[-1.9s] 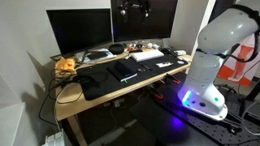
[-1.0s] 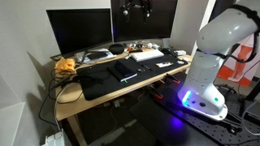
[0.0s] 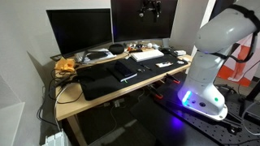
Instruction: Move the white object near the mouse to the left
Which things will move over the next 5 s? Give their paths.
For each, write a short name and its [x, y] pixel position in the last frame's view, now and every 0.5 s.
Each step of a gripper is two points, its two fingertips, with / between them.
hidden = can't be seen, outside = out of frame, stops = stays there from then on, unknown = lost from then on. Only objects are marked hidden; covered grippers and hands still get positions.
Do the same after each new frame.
gripper: [154, 23]/[143, 22] [161, 24]/[153, 25] [165, 26]/[159, 27] [165, 26]/[159, 27] [164, 26]/[158, 27] [163, 28]/[159, 28] [165, 28]/[164, 29] [168, 29]/[170, 30] [168, 29]/[170, 30] [167, 31]/[168, 32] [168, 32]/[170, 33]

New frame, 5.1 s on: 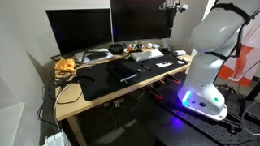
gripper: [168, 32]/[170, 33] [169, 33]/[170, 34] [172, 34]/[173, 36] [172, 34]/[173, 36] [172, 35]/[173, 37] [175, 36]/[176, 38] [177, 38]/[178, 40] [179, 40]/[181, 42] [178, 43]/[180, 45] [178, 45]/[180, 47] [179, 47]/[181, 49]

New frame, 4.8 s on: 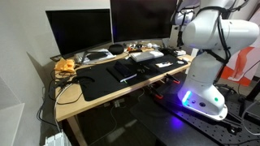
gripper: [178, 46]/[180, 49] [180, 48]/[183, 50] [181, 49]/[185, 51] [180, 50]/[184, 52] [180, 51]/[182, 53] [181, 47]/[184, 49] [182, 43]/[185, 46] [181, 46]/[186, 49] [178, 48]/[183, 51] stops

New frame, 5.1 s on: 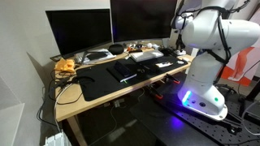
small white rectangular object: [180, 52] [180, 52] [182, 49] [184, 45] [185, 43] [186, 43] [186, 43] [181, 47] [178, 51] [175, 53] [174, 53]
gripper: [177, 49]/[181, 52] [178, 51]/[180, 53] [179, 49]/[181, 51] [182, 44]/[184, 45] [182, 43]/[186, 45] [183, 44]/[186, 46] [183, 44]/[186, 46] [179, 47]/[182, 48] [176, 50]/[179, 52] [173, 52]/[177, 54] [173, 52]/[177, 54]

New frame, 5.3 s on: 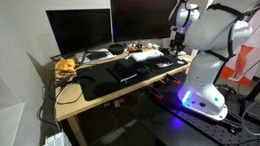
small white rectangular object: [174, 53] [169, 54] [164, 55] [161, 56] [158, 58] [155, 60] [154, 61] [154, 63] stops
gripper: [172, 52]/[176, 55] [166, 55]/[170, 57] [161, 55]/[166, 57] [158, 55]/[163, 57] [155, 57]/[160, 59] [152, 59]/[156, 62] [152, 60]/[156, 63] [152, 63]/[156, 66] [152, 64]/[156, 67] [151, 64]/[157, 67] [152, 62]/[159, 66]

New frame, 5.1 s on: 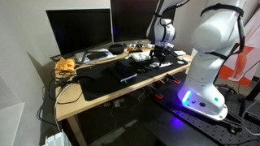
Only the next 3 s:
gripper: [152, 61]/[160, 66] [156, 58]/[163, 62] [159, 54]/[167, 58] [164, 50]/[173, 54] [167, 47]/[178, 50] [168, 48]/[180, 49] [170, 49]/[182, 50]

